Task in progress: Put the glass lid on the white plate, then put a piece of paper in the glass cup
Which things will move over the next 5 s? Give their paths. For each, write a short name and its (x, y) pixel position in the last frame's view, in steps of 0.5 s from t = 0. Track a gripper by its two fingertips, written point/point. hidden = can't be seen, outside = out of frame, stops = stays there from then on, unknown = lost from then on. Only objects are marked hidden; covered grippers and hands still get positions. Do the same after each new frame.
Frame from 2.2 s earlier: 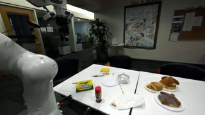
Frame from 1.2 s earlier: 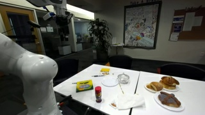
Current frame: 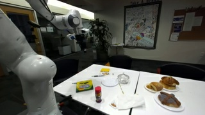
gripper: (85, 53)/(82, 51) (85, 52)/(82, 50) (92, 52)/(88, 50) (104, 51)/(97, 51) (110, 52)/(102, 52) (111, 52)/(103, 52) (118, 54)/(109, 53) (119, 61)/(110, 59) (125, 63)/(116, 62) (128, 67)/(119, 66) (126, 70)/(118, 69)

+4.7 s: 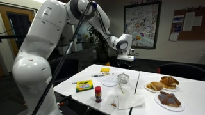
glass lid: (123, 76) (123, 76) (123, 76) (123, 76) (122, 76) (117, 75) (112, 73) (110, 76) (110, 81) stops
gripper: (128, 68)/(120, 67) (125, 70)/(117, 70) (127, 72)/(119, 71) (126, 74)/(121, 73) (125, 73)/(123, 73) (124, 71)/(122, 71) (115, 67)/(114, 67) (109, 75)/(107, 75) (110, 80)/(109, 80) (110, 79)/(109, 79) (112, 76)/(111, 76)

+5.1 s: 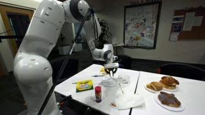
small piece of paper: (113, 74) (113, 74) (113, 74) (113, 74) (113, 74) (113, 74) (113, 74) (113, 74) (114, 73) (115, 71) (117, 71)
gripper: (113, 76)/(110, 76) (116, 70)/(110, 71) (119, 64)/(111, 64) (118, 64)/(110, 65) (118, 70)/(111, 71) (116, 72)/(110, 73) (116, 74)/(109, 75) (116, 74)/(111, 75) (115, 74)/(113, 74) (115, 72)/(114, 72) (118, 71)/(117, 71)

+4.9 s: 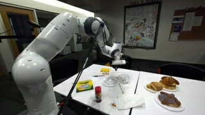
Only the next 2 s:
small piece of paper: (116, 70) (121, 72) (122, 75) (122, 77) (122, 80)
gripper: (116, 70)/(116, 71) (122, 72)/(121, 72) (122, 75)/(121, 75) (123, 77)/(122, 77) (119, 73)/(114, 73)

